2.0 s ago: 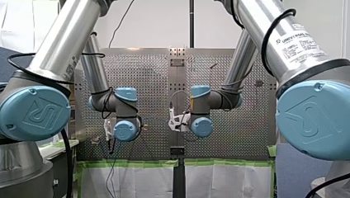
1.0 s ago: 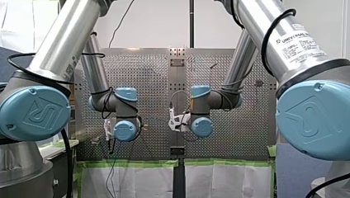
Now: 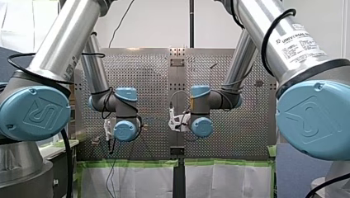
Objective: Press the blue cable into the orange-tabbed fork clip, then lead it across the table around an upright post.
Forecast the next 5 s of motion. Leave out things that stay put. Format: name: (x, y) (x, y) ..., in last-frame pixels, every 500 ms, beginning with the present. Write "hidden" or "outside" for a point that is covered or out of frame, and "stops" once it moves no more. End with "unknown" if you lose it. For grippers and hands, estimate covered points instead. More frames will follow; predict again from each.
blue cable: (125, 143) (125, 143) (125, 146) (123, 149) (122, 150) (123, 143) (123, 144) (121, 149) (121, 151) (120, 153) (122, 153)
robot's left gripper: (137, 121) (137, 121) (137, 121) (129, 134) (128, 136) (136, 122) (132, 122) (126, 131) (120, 136) (117, 143) (123, 143)
robot's right gripper: (188, 117) (186, 122) (186, 130) (186, 130) (186, 130) (184, 117) (182, 125) (181, 128) (181, 131) (184, 134) (187, 136)

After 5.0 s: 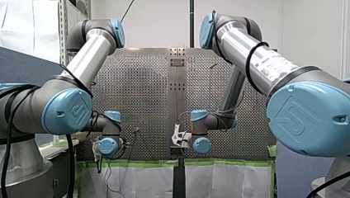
robot's left gripper: (123, 143) (122, 140) (123, 138) (124, 137) (125, 135) (125, 133) (124, 132) (123, 128) (121, 135) (121, 146) (120, 146)
robot's right gripper: (187, 136) (187, 135) (190, 135) (193, 138) (195, 137) (198, 138) stops

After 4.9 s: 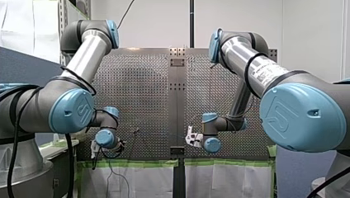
robot's left gripper: (121, 147) (123, 143) (127, 140) (129, 135) (132, 135) (133, 135) (131, 135) (131, 135) (138, 134) (146, 133) (146, 134)

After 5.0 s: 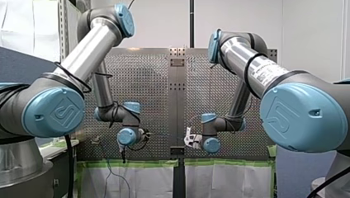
blue cable: (128, 150) (128, 150) (128, 150) (128, 150) (128, 150) (128, 150) (128, 150) (128, 150) (130, 147) (132, 140) (134, 133)
robot's left gripper: (146, 134) (146, 133) (146, 132) (145, 132) (145, 132) (143, 131) (143, 131) (145, 131) (149, 124) (150, 111) (150, 96)
robot's right gripper: (198, 139) (198, 140) (198, 139) (198, 139) (198, 140) (198, 140) (198, 140) (198, 140) (198, 139) (196, 124) (195, 107)

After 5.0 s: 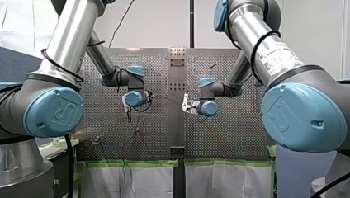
blue cable: (134, 133) (135, 129) (136, 125) (135, 120) (135, 119) (136, 119) (136, 117) stops
robot's left gripper: (150, 96) (153, 86) (155, 80) (156, 69) (157, 64) (158, 64) (159, 63) (163, 56) (165, 49) stops
robot's right gripper: (195, 107) (193, 86) (193, 72) (193, 68) (194, 64) (194, 63) (194, 61) (195, 53) stops

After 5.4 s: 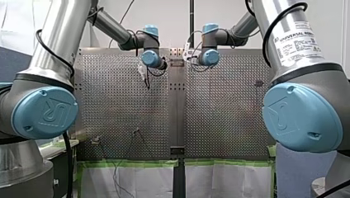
blue cable: (137, 118) (136, 125) (135, 132) (135, 140) (136, 147) (137, 152) (140, 154) stops
robot's left gripper: (164, 65) (163, 76) (160, 89) (155, 120) (151, 125) (141, 129) (135, 131) (129, 138) stops
robot's right gripper: (196, 59) (193, 74) (191, 88) (191, 94) (191, 109) (191, 117) (189, 120) (189, 120) (188, 121) stops

